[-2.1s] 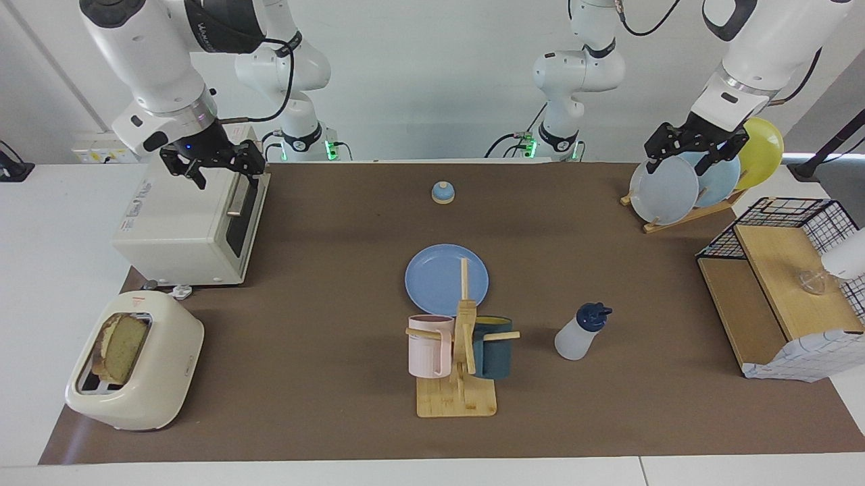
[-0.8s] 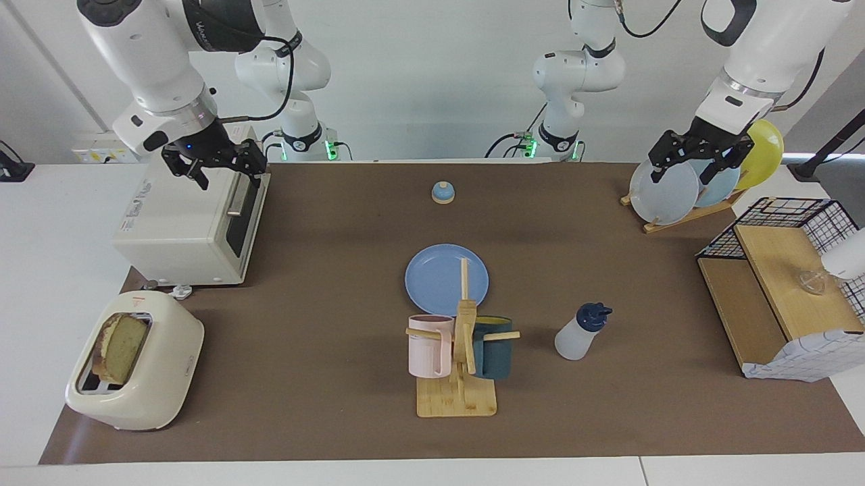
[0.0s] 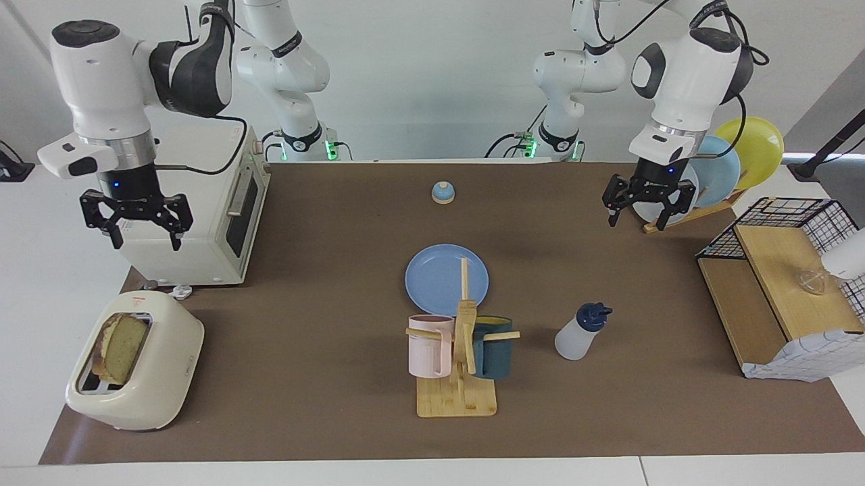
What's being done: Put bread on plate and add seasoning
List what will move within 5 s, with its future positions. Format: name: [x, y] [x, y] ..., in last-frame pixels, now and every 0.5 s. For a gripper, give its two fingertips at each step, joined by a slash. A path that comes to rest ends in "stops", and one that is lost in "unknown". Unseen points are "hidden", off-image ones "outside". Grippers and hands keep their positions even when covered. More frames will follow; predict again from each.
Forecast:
slice of bread: [119, 350] [119, 350] [119, 350] [118, 350] [115, 349] [127, 339] [203, 290] [314, 259] [397, 252] [439, 257] [454, 270]
robot's left gripper: [616, 224]/[660, 227] [584, 250]/[624, 253] [559, 278]/[598, 282] [540, 297]/[576, 299] [552, 311]/[589, 311] [549, 318]/[586, 317] [554, 327]/[592, 325] [559, 332]/[598, 329] [559, 334]/[597, 331] [558, 335]/[597, 331] [568, 339]/[590, 337]
robot's right gripper: [121, 247]/[175, 249] [102, 294]/[154, 296] [81, 320]/[132, 321] [91, 330]/[134, 331] [91, 335]/[98, 335] [90, 326]/[96, 326] [154, 274]/[159, 274] [298, 245]/[302, 244] [394, 233]/[398, 233] [436, 245]/[439, 244] [452, 255]/[455, 254]

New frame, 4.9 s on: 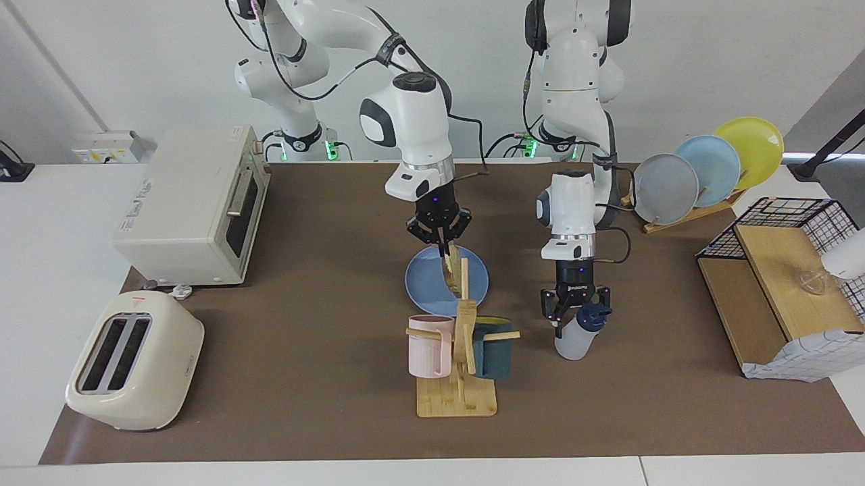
seasoning bottle with blue cap: [580, 332] [587, 335] [593, 340] [604, 340] [625, 323] [630, 291] [630, 258] [623, 229] [610, 216] [596, 209] [587, 195]
robot's left gripper: [565, 339]/[591, 336] [574, 341]/[593, 339] [580, 346]/[598, 344] [590, 344]/[609, 343] [610, 328]/[630, 329] [613, 291]/[634, 296] [621, 243]/[641, 253] [616, 219]/[633, 232] [605, 209]/[618, 223] [596, 203]/[607, 218] [592, 190]/[599, 206]
robot's right gripper: [449, 256]/[452, 255] [451, 255]/[455, 255] [440, 256]/[444, 256] [430, 258]/[433, 257] [420, 258]/[423, 258] [411, 259]/[414, 259] [412, 261]/[415, 261] [410, 264]/[413, 264] [401, 262]/[426, 263] [402, 256]/[439, 255] [416, 227]/[456, 226]

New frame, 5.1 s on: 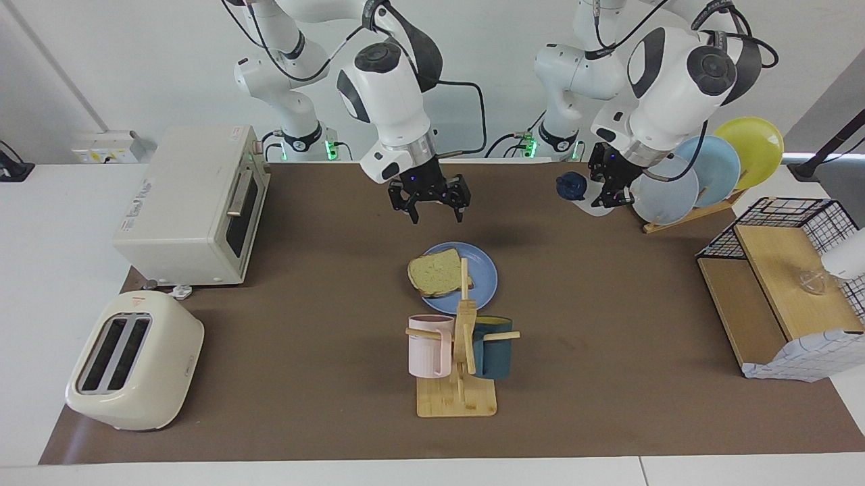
seasoning bottle with blue cap: [587, 193] [576, 189] [568, 188] [566, 189] [564, 191] stops
robot's left gripper: [591, 188]/[597, 204] [578, 184]/[583, 200] [571, 183]/[576, 199] [570, 184]/[575, 200] [569, 187]/[574, 203] stops
robot's right gripper: [418, 223]/[459, 221] [452, 179]/[494, 170] [484, 156]/[527, 141] [504, 172]/[538, 161] [518, 176]/[546, 167] [521, 179]/[541, 173] [525, 180]/[544, 173] [525, 180]/[543, 174] [527, 179]/[541, 175] stops

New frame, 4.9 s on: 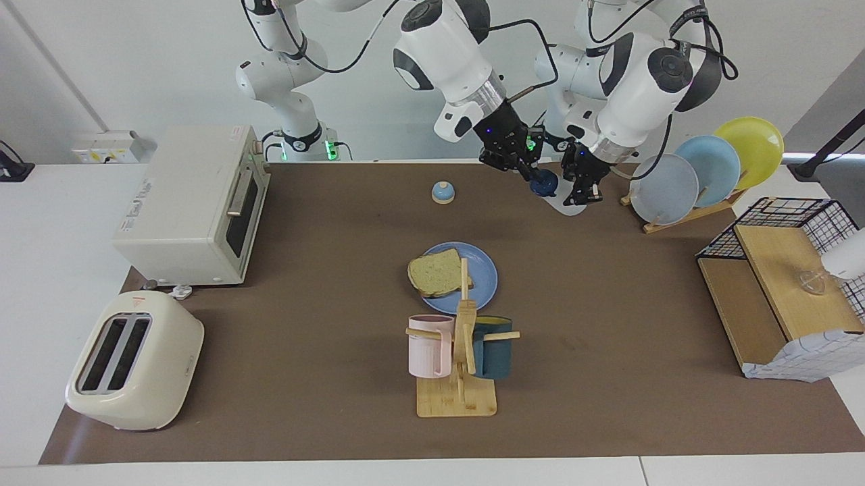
robot's right gripper: [531, 179]/[537, 177] [531, 180]/[537, 178] [531, 182]/[537, 181] [531, 185]/[537, 183] [530, 187]/[536, 184] [532, 187]/[538, 185] [533, 192]/[538, 191] [534, 194]/[539, 193] [539, 194]/[543, 193] [537, 199]/[540, 199] [520, 204]/[541, 201]

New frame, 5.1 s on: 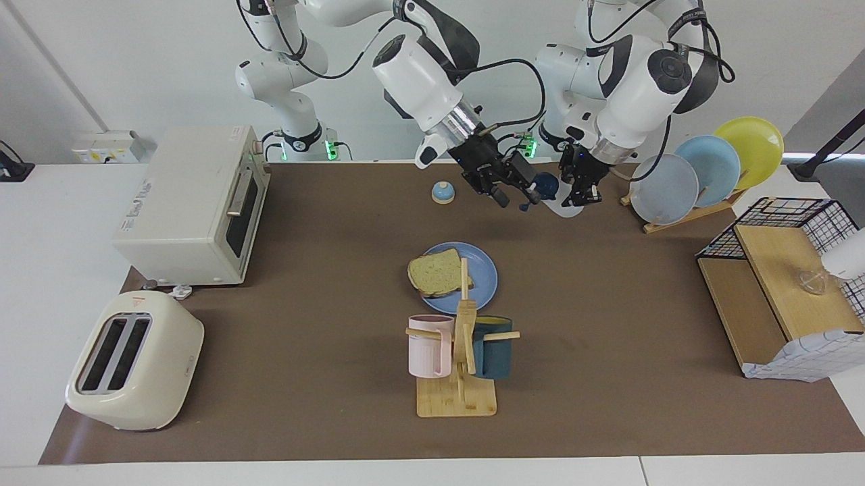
seasoning bottle with blue cap: [558, 194] [555, 196] [551, 197] [544, 202] [527, 214] [511, 217] [499, 223] [492, 225] [494, 220] [504, 230] [526, 242]
robot's left gripper: [561, 189]/[567, 204] [558, 190]/[565, 205] [556, 192]/[563, 206] [554, 196]/[560, 208] [534, 211]/[538, 222] [522, 212]/[524, 223] [510, 222]/[509, 233] [509, 220]/[507, 230] [506, 213]/[503, 223] [513, 226]/[510, 237] [543, 238]/[541, 250]
robot's right gripper: [509, 206]/[537, 203] [417, 232]/[457, 229] [299, 219]/[343, 219] [217, 183]/[265, 184] [200, 191]/[248, 192] [181, 192]/[230, 193] stops

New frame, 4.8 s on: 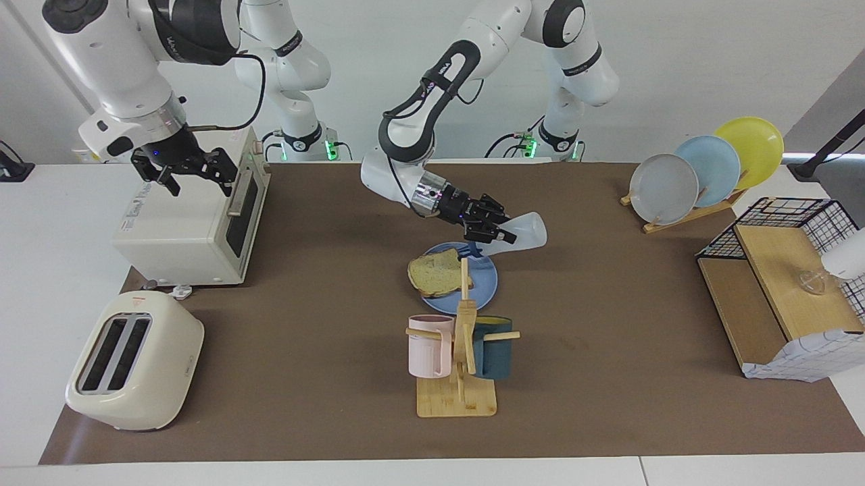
seasoning bottle with blue cap: [510, 236] [545, 250] [486, 224] [510, 234] [543, 254] [499, 236] [484, 228] [530, 258] [503, 250] [510, 249] [533, 235]
robot's left gripper: [520, 229]/[517, 240] [553, 243]/[551, 254] [498, 219]/[492, 229] [514, 224]/[509, 235] [559, 249]/[557, 261] [502, 228]/[497, 239] [503, 227]/[498, 237] [545, 254]/[543, 266] [512, 243]/[509, 253] [520, 244]/[521, 253] [534, 228]/[539, 235]

